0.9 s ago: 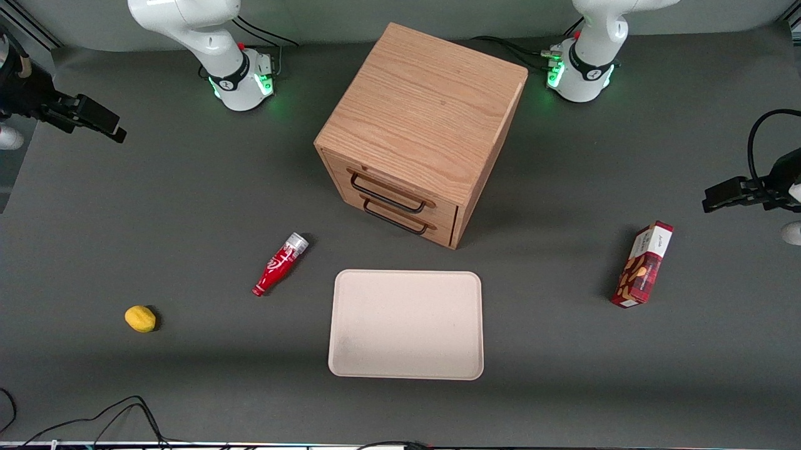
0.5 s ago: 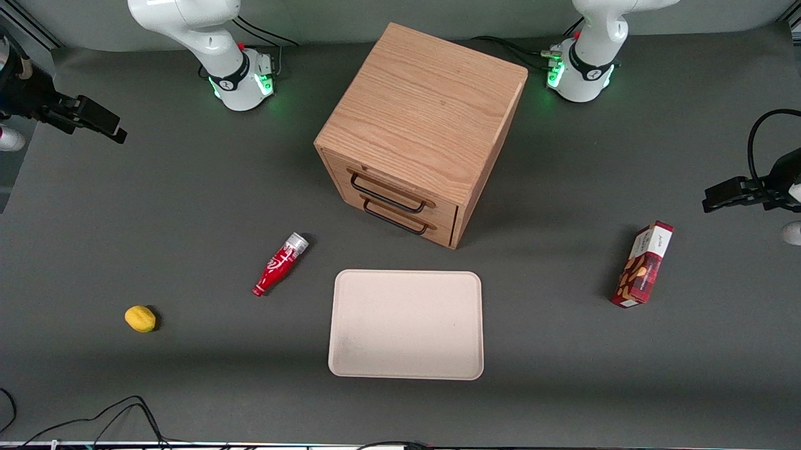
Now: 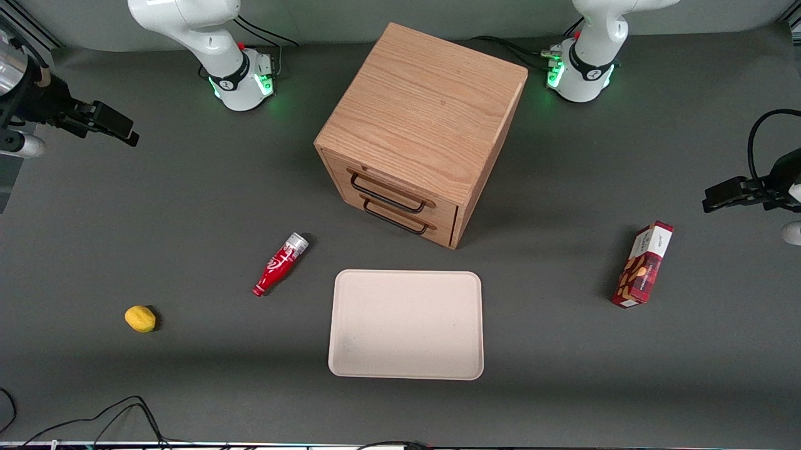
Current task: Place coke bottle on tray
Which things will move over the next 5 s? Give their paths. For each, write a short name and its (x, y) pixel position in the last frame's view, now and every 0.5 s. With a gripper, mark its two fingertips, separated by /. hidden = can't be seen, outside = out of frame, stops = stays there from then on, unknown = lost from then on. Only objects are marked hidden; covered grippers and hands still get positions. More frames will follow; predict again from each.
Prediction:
red coke bottle: (280, 264) (280, 264) (280, 264) (280, 264) (280, 264) (280, 264) (263, 266) (243, 271) (298, 277) (338, 295) (348, 302)
gripper: (91, 135)/(137, 142) (169, 177)/(208, 191) (245, 230)/(274, 251) (264, 244)/(288, 265) (273, 246)/(295, 267) (280, 252)/(294, 264) (277, 253)/(291, 264) (229, 256)/(251, 262) (286, 260)/(310, 258) (334, 287)/(353, 286) (342, 292)/(361, 291)

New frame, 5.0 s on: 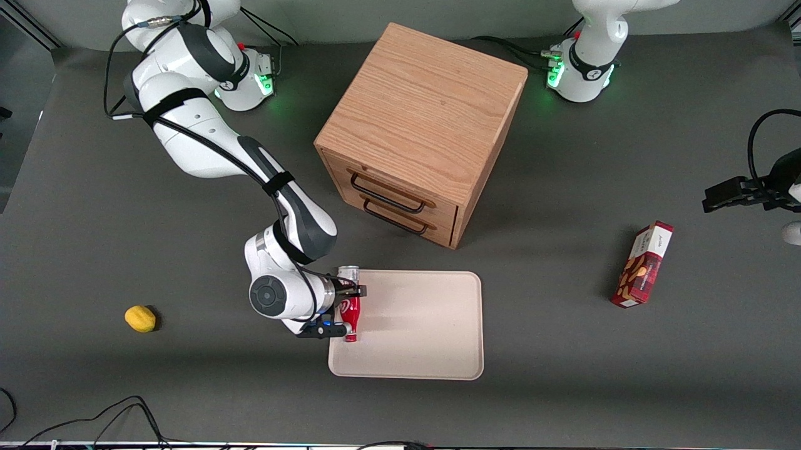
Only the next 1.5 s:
gripper: (341, 293)/(362, 291) (334, 295)/(366, 293) (296, 290)/(334, 286) (115, 215)/(164, 223)

